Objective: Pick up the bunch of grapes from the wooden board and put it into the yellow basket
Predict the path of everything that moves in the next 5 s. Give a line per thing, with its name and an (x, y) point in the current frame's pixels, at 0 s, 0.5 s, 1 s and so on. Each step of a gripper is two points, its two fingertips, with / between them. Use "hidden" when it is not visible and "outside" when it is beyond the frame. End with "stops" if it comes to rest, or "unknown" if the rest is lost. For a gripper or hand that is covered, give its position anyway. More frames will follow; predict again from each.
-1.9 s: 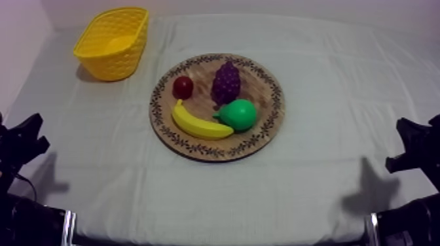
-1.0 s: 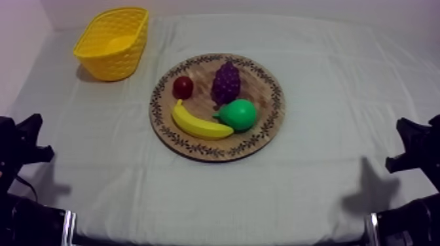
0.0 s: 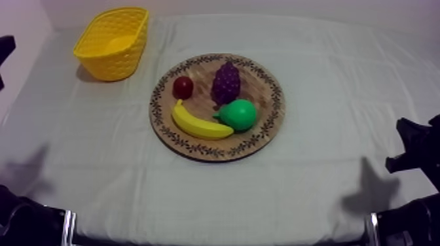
robot's left gripper: (13, 47)/(13, 47) outside outside (173, 8)/(173, 8) (203, 2)/(203, 2) outside (214, 5)/(214, 5) (201, 14)/(201, 14) (203, 11)/(207, 11) (168, 30)/(219, 23) (180, 35)/(231, 33)

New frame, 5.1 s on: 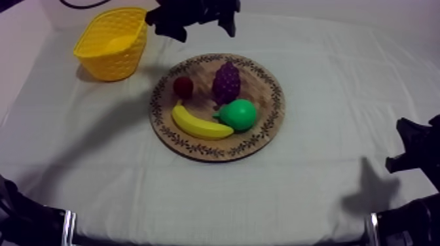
purple bunch of grapes: (226, 84) (226, 84) (226, 84) (226, 84) (226, 84) (226, 84) (226, 84) (225, 80) (221, 71) (205, 46) (172, 28)
robot's left gripper: (183, 38)/(232, 38) (198, 53)/(241, 56) (207, 67)/(246, 71) (206, 81)/(245, 82) (207, 88)/(245, 88) (209, 87)/(241, 88) (209, 87)/(242, 89) (209, 87)/(238, 88) (205, 78)/(235, 80) (193, 49)/(225, 53) (157, 31)/(188, 38)

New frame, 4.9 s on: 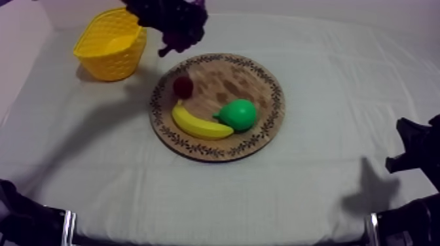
purple bunch of grapes: (184, 28) (125, 27) (94, 7) (94, 7) (105, 24) (114, 34) (123, 42) stops
robot's left gripper: (168, 31)/(199, 39) (111, 33)/(141, 36) (81, 12)/(109, 8) (82, 12)/(109, 8) (97, 32)/(123, 30) (96, 33)/(125, 31) (92, 30)/(125, 27) (82, 37)/(112, 34) (65, 58)/(88, 58) (54, 79)/(57, 80) (48, 108)/(48, 108)

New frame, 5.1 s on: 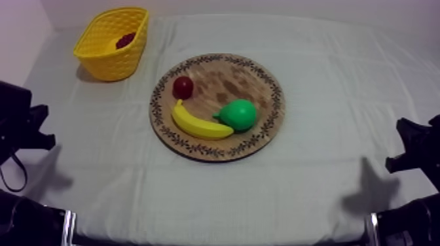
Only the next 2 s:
robot's left gripper: (47, 113)/(47, 113) (47, 126)/(47, 126) (41, 124)/(41, 124) stops

